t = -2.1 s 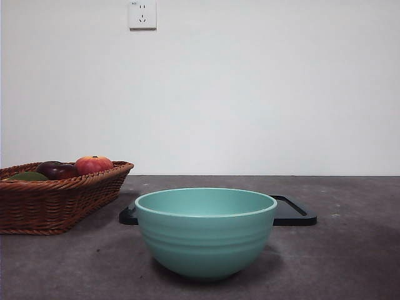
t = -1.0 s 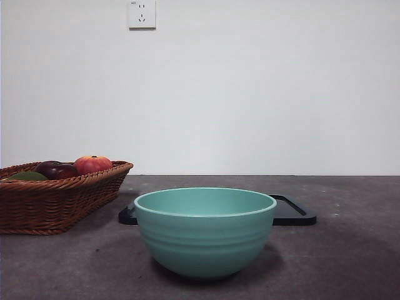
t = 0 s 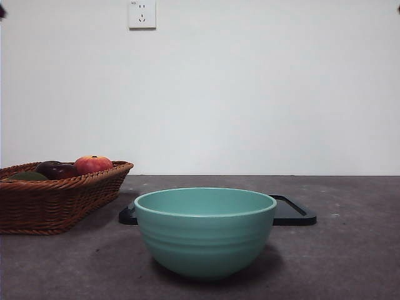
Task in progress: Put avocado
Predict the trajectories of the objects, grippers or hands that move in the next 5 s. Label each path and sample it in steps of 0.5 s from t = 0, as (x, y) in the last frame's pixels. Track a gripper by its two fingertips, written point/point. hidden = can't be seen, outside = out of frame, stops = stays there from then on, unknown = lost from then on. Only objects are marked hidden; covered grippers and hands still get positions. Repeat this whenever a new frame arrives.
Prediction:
green avocado: (27, 190) (27, 190) (27, 190) (27, 190) (27, 190) (26, 190) (23, 188) (34, 146) (116, 87) (185, 145) (209, 200)
left gripper: (2, 17)/(5, 14) (34, 29)/(39, 24) (21, 45)/(38, 11) (6, 84)/(27, 45) (0, 142)/(31, 139) (0, 191)/(53, 191) (3, 197)/(42, 197) (15, 153)/(57, 153) (95, 101)/(142, 85) (160, 159)/(211, 148) (182, 211)/(235, 210)
right gripper: (398, 9)/(399, 13) (354, 14)/(360, 22) (360, 10)/(378, 37) (370, 0)/(391, 49) (370, 0)/(391, 49) (370, 0)/(391, 49) (370, 0)/(391, 49) (368, 0)/(389, 46) stops

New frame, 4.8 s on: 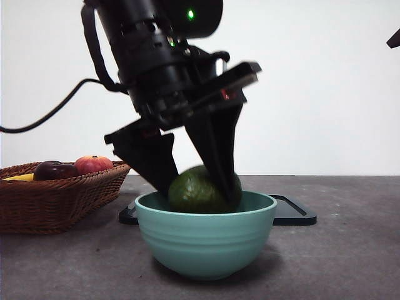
green avocado: (205, 193) (212, 209) (208, 224) (211, 226) (211, 226) (211, 226) (211, 226) (208, 225) (201, 195) (205, 181) (212, 184)
teal bowl: (206, 233) (206, 233) (205, 234) (205, 234) (205, 234) (205, 234) (205, 234) (205, 234) (201, 201) (205, 185) (211, 187)
left gripper: (178, 204)/(231, 202) (184, 212)/(241, 209) (177, 191)/(253, 172) (108, 17)/(170, 3) outside outside outside outside outside outside outside
right gripper: (368, 0)/(389, 46) (368, 0)/(389, 46) (368, 0)/(389, 46) (368, 0)/(389, 46) (368, 0)/(389, 46) (316, 26)/(366, 79) (257, 156)/(328, 182) (250, 217)/(300, 228) (248, 192)/(268, 195) (246, 177)/(251, 179) (242, 165)/(262, 169)

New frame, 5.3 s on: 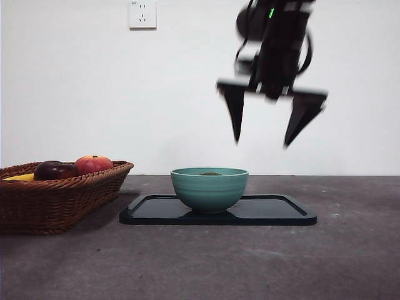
right gripper: (237, 143)/(286, 147) (295, 31)/(364, 34) outside outside outside outside outside outside outside outside outside

